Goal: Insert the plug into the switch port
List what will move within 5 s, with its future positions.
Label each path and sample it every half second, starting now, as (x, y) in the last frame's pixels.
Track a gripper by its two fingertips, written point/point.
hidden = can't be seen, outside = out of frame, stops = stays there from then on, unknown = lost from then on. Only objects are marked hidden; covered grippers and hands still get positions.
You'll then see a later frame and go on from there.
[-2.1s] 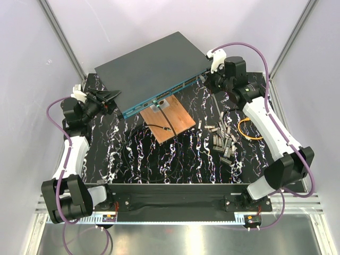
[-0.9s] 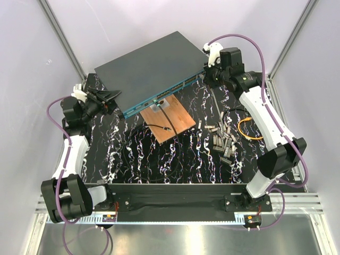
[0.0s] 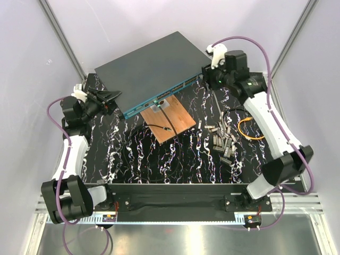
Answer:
yellow network cable: (254, 126) (254, 126) (254, 126) (254, 126) (254, 124) (258, 112) (265, 84) (247, 74) (221, 109) (214, 140) (216, 150)
robot's left gripper: (120, 99)/(120, 92) (103, 101)/(105, 89) (84, 86)/(98, 83) (84, 87)/(99, 85) (84, 86)/(98, 84) (84, 83)/(98, 83) (97, 69)/(113, 83) (149, 84)/(153, 112) (187, 97)/(182, 127) (213, 117)/(205, 140) (218, 134)/(213, 147)
robot's right gripper: (203, 83)/(212, 78) (236, 88)/(254, 82) (253, 116)/(264, 117) (242, 118)/(251, 121) (236, 121)/(242, 123) (243, 118)/(243, 118) (261, 81)/(261, 81) (246, 97)/(246, 97) (229, 120)/(229, 120) (221, 150)/(221, 150) (219, 160)/(219, 160)

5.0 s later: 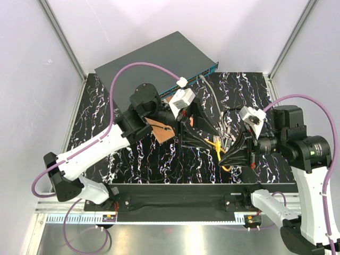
yellow network cable: (216, 151) (215, 150) (205, 149) (197, 146) (205, 133) (210, 133) (211, 131) (211, 130) (215, 122) (221, 109) (224, 105)
robot's left gripper: (218, 134)/(213, 147) (218, 139)/(213, 150) (215, 146)/(214, 147) (210, 124)/(210, 125) (210, 111)/(210, 111) (212, 108)/(213, 108) (213, 106)/(213, 106) (213, 106)/(213, 105) (190, 88)/(199, 82) (97, 65)/(107, 57) (103, 97)/(111, 86)
robot's right gripper: (218, 160)/(218, 160) (217, 159)/(217, 159) (217, 161)/(216, 154) (223, 139)/(233, 120) (223, 117)/(232, 104) (219, 117)/(225, 105) (216, 118)/(220, 110) (217, 112)/(218, 110) (219, 108)/(219, 108) (225, 94)/(225, 94) (227, 84)/(227, 84)

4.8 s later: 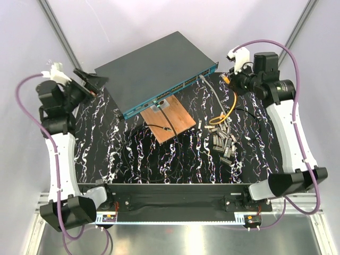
grey network cable: (218, 101) (219, 102) (213, 105) (211, 104) stops
yellow network cable: (225, 103) (223, 106) (212, 107) (211, 106) (210, 105) stops
robot's left gripper: (99, 88)/(108, 78) (108, 99)/(114, 88) (110, 95)/(112, 91) stops
robot's right gripper: (230, 86)/(230, 86) (223, 84)/(223, 84) (212, 83)/(212, 83) (212, 83)/(212, 83) (210, 84)/(210, 84) (209, 83)/(209, 83) (208, 82)/(208, 82) stops

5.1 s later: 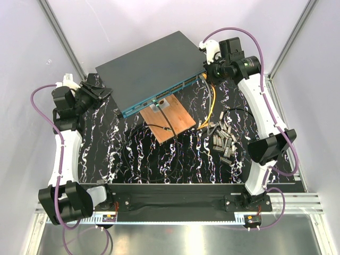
short black network cable: (243, 123) (243, 123) (243, 123) (243, 123) (243, 123) (243, 123) (242, 122) (238, 118) (243, 110) (251, 83) (250, 75)
robot's left gripper: (111, 93)/(113, 90) (110, 93)/(112, 90) (108, 95)/(114, 85) (94, 88)/(104, 79) (88, 83)/(103, 81) (90, 87)/(105, 84) (90, 88)/(105, 85) (90, 88)/(105, 85) (91, 88)/(106, 85) (95, 78)/(111, 82) (167, 72)/(173, 93)
robot's right gripper: (207, 81)/(207, 81) (207, 82)/(210, 80) (219, 92)/(232, 83) (247, 98)/(261, 94) (229, 108)/(236, 108) (226, 107)/(232, 107) (225, 109)/(232, 109) (227, 110)/(232, 110) (240, 107)/(240, 107) (248, 79)/(248, 79) (257, 58)/(257, 58)

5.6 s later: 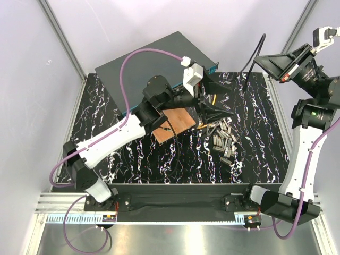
short black network cable: (250, 65) (250, 67) (250, 70) (240, 93) (234, 110) (230, 120) (229, 122) (223, 123) (222, 122) (222, 126) (222, 128)
robot's left gripper: (231, 90)/(234, 111) (237, 89)/(240, 107) (246, 99)/(246, 101) (227, 113)/(227, 115) (214, 123)/(214, 125) (212, 129)/(212, 131) (212, 130)/(212, 133) (205, 130)/(205, 132) stops
robot's right gripper: (256, 58)/(256, 58) (255, 64)/(255, 64) (254, 67)/(254, 67) (252, 90)/(259, 78) (251, 93)/(256, 85) (263, 69)/(261, 72) (266, 55)/(265, 58) (238, 101)/(245, 94) (227, 109)/(231, 94) (214, 121)/(216, 109) (215, 124)/(216, 114)

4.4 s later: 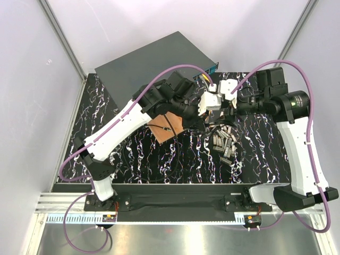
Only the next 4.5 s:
short black network cable: (222, 126) (222, 128) (222, 133) (221, 138) (218, 135) (218, 134) (215, 132) (213, 132) stops
robot's left gripper: (205, 127)/(205, 129) (203, 129)/(203, 131) (203, 125)/(203, 129) (188, 100)/(191, 109) (193, 114)/(194, 124) (196, 124)/(195, 129) (195, 126)/(195, 126) (192, 131)/(192, 131) stops
robot's right gripper: (215, 121)/(216, 108) (215, 123)/(216, 113) (215, 124)/(215, 124) (218, 132)/(218, 132) (214, 129)/(214, 129) (213, 128)/(213, 128) (209, 135)/(209, 127) (205, 131)/(206, 124) (201, 135)/(201, 129) (203, 134)/(203, 130)

